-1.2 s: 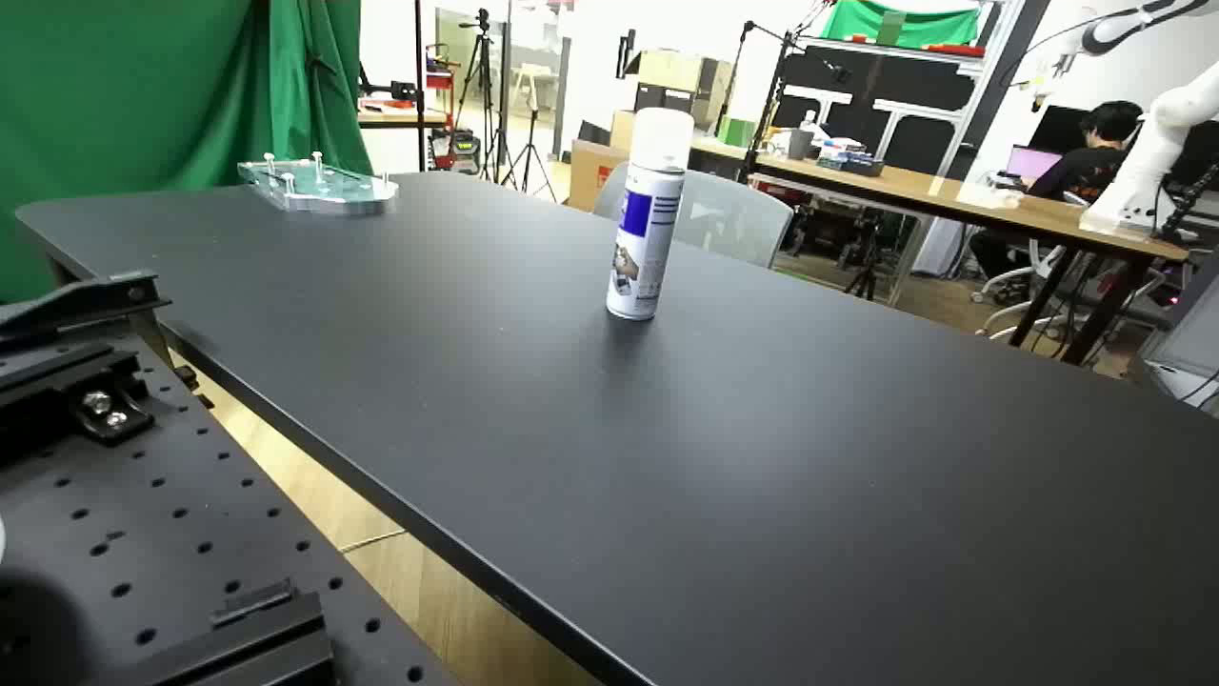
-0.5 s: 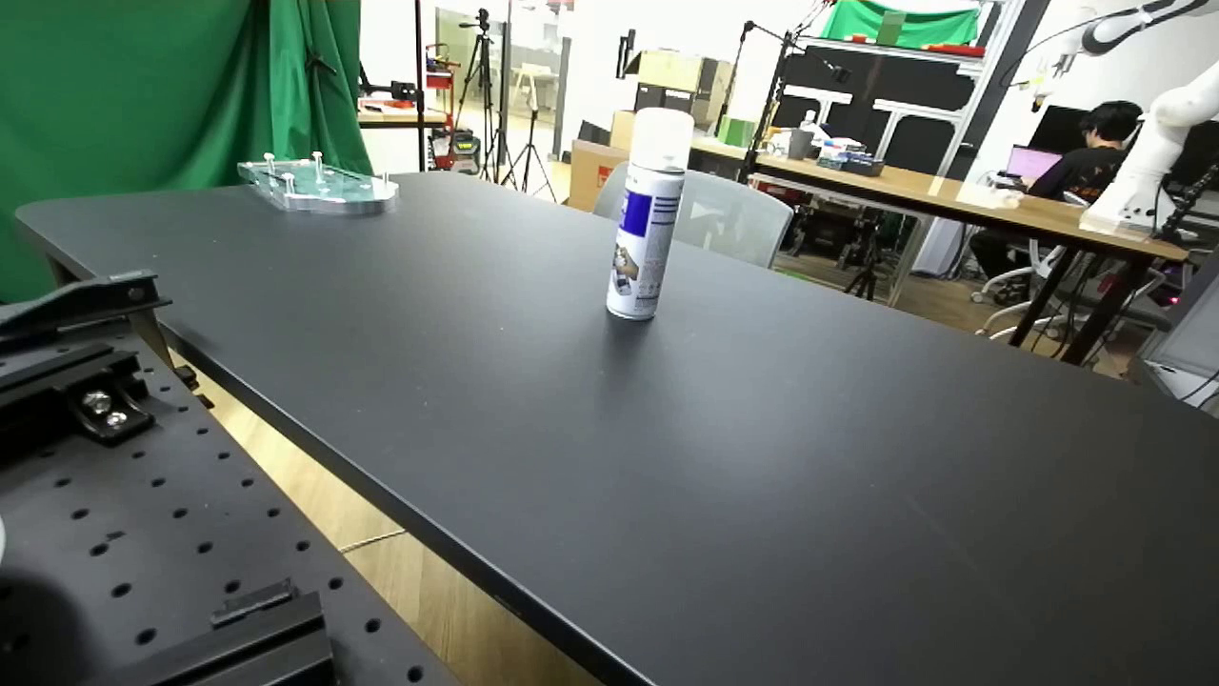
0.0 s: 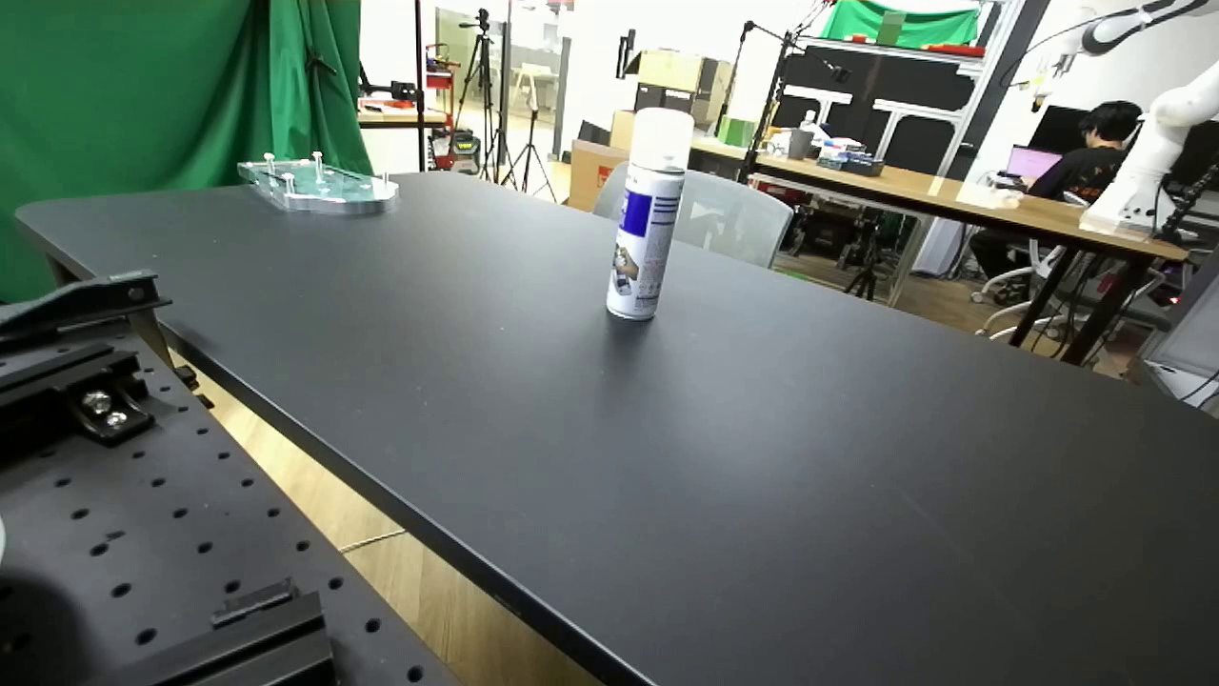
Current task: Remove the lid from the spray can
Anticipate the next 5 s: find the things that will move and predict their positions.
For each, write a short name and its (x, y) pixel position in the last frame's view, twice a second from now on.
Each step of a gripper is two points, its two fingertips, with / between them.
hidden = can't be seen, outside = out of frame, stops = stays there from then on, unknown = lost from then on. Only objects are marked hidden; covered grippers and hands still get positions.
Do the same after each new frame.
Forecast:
translucent white lid: (661, 139) (661, 139) (661, 139) (661, 139) (661, 139) (661, 139) (661, 139) (659, 135) (651, 110) (615, 111) (562, 138)
black two-finger gripper: outside outside outside (629, 31)/(745, 40) (624, 56)/(734, 61) (621, 83)/(720, 88) (620, 111)/(704, 118) (623, 121)/(691, 130) (619, 95)/(682, 105) (584, 96)/(646, 106) (531, 121)/(592, 134)

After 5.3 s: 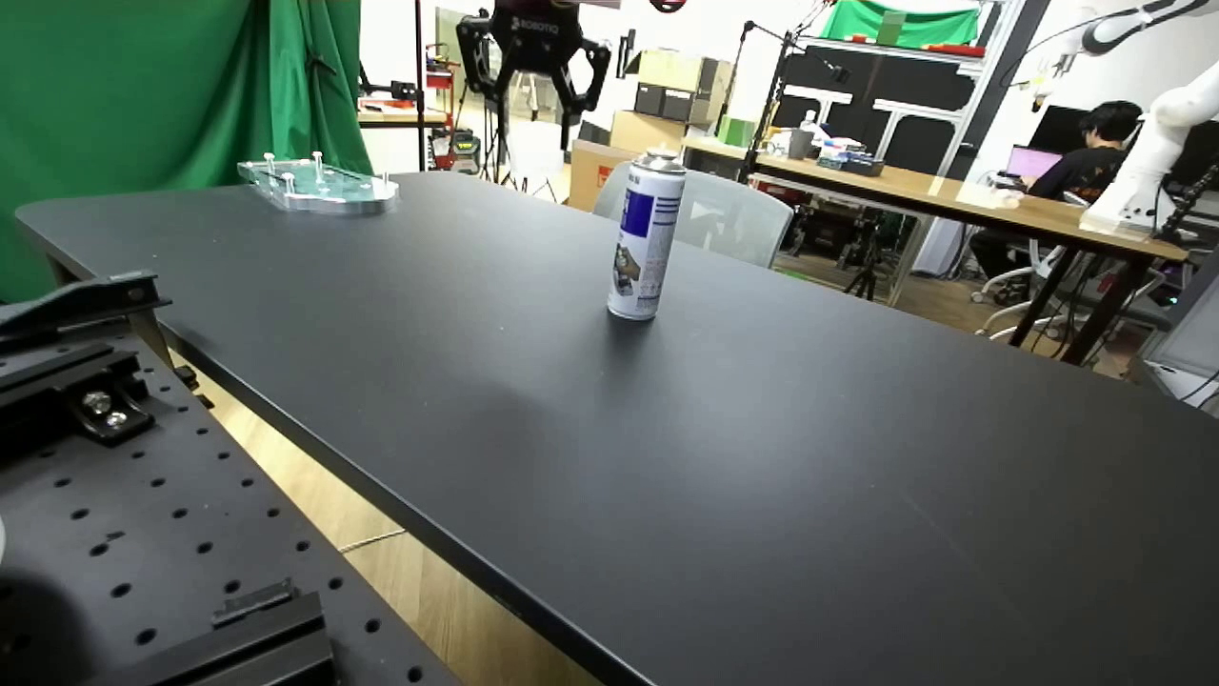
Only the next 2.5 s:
translucent white lid: (533, 152) (549, 157) (553, 193) (533, 231) (538, 261) (541, 276)
black two-finger gripper: (503, 135)/(564, 149) (517, 142)/(577, 154) (521, 178)/(576, 192) (503, 215)/(552, 234) (509, 246)/(555, 265) (500, 253)/(561, 280)

